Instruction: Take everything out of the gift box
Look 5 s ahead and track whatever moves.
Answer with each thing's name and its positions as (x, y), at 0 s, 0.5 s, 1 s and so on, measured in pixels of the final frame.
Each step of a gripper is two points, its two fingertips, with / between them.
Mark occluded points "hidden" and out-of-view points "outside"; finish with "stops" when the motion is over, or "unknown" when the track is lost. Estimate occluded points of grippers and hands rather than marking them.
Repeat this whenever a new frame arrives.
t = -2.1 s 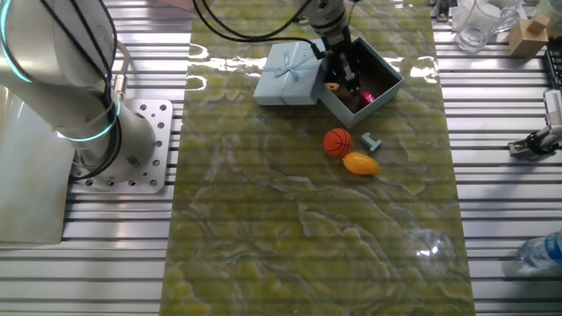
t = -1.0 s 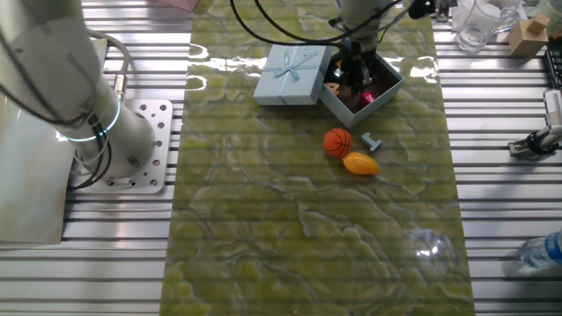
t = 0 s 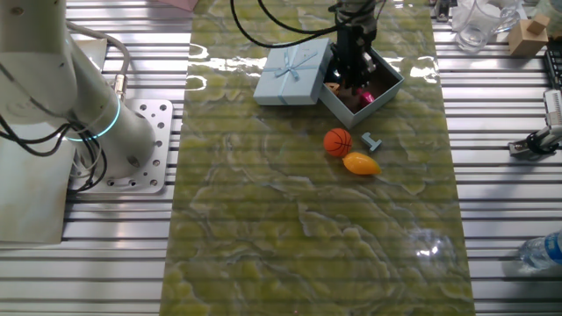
gripper: (350, 89)/(355, 94) (350, 90)/(356, 94) (353, 93)/(355, 93) (352, 91)/(352, 91) (347, 84)/(347, 84) (337, 71)/(337, 71) (334, 69)/(334, 69) (342, 69)/(342, 69) (357, 70)/(357, 70) (380, 74)/(380, 74) (409, 83)/(409, 83)

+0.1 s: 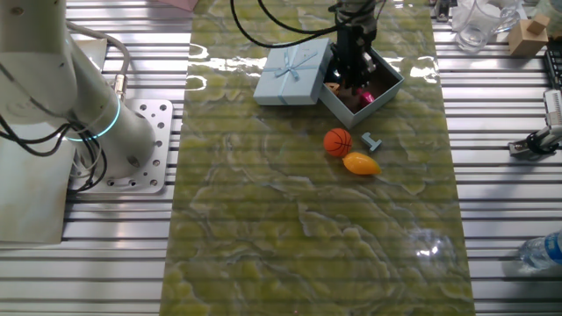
gripper: (350, 89)/(355, 94) (350, 90)/(356, 94) (353, 93)/(355, 93) (352, 91)/(352, 91) (347, 84)/(347, 84) (337, 71)/(337, 71) (334, 69)/(334, 69) (342, 69)/(342, 69) (357, 70)/(357, 70) (380, 74)/(380, 74) (409, 83)/(409, 83)

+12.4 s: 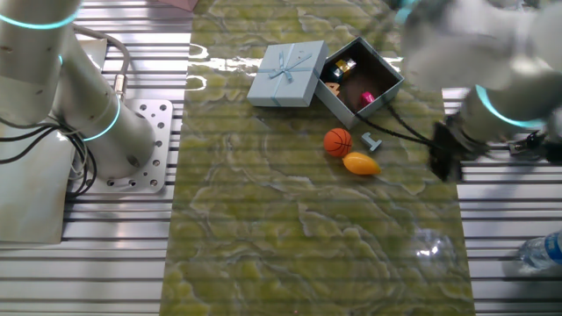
light blue gift box: (357, 83) (357, 83) (350, 74) (340, 61) stops
yellow and blue block toy: (343, 68) (343, 68) (339, 60) (332, 48) (331, 47) hidden hidden hidden hidden hidden hidden
wooden number four: (332, 89) (332, 89) (326, 79) (317, 64) (317, 64) (317, 64) hidden hidden (317, 64) stops
gripper: (423, 164)/(423, 164) (386, 130)/(386, 130) (352, 101)/(352, 101) (344, 94)/(344, 94) (343, 96)/(343, 96) (335, 104)/(335, 104) (331, 106)/(331, 106) stops

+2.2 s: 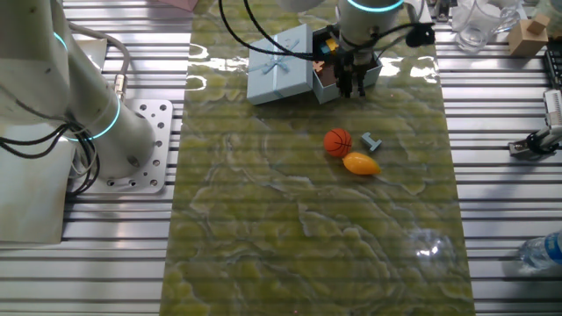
gripper: (343, 97)/(343, 97) (333, 105)/(333, 105) (330, 106)/(330, 106) (331, 105)/(331, 105) (331, 106)/(331, 106) (329, 107)/(329, 107) (328, 108)/(328, 108) (323, 113)/(323, 113) stops

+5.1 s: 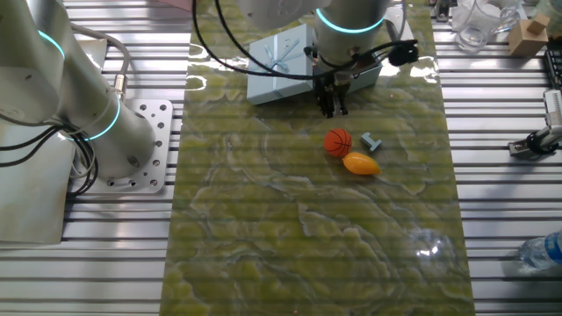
gripper: (324, 113)/(324, 113) (324, 113)/(324, 113) (324, 108)/(324, 108) (328, 100)/(328, 100) (338, 91)/(338, 91) (349, 76)/(350, 77) (352, 60)/(357, 73) (355, 55)/(360, 68) stops

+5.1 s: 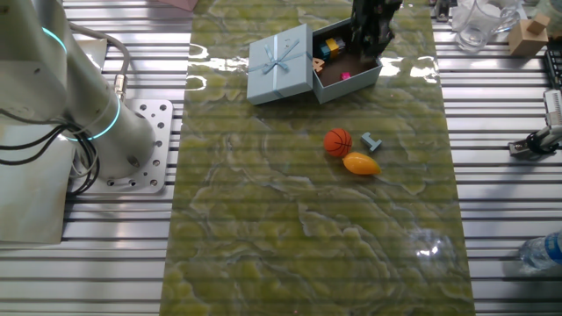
gripper: (358, 43)/(364, 57) (371, 17)/(378, 32) (371, 23)/(376, 32) (371, 24)/(374, 31) (373, 27)/(374, 29) (371, 24)/(375, 31) (368, 26)/(371, 34) (365, 36)/(368, 43) (365, 39)/(367, 47) stops

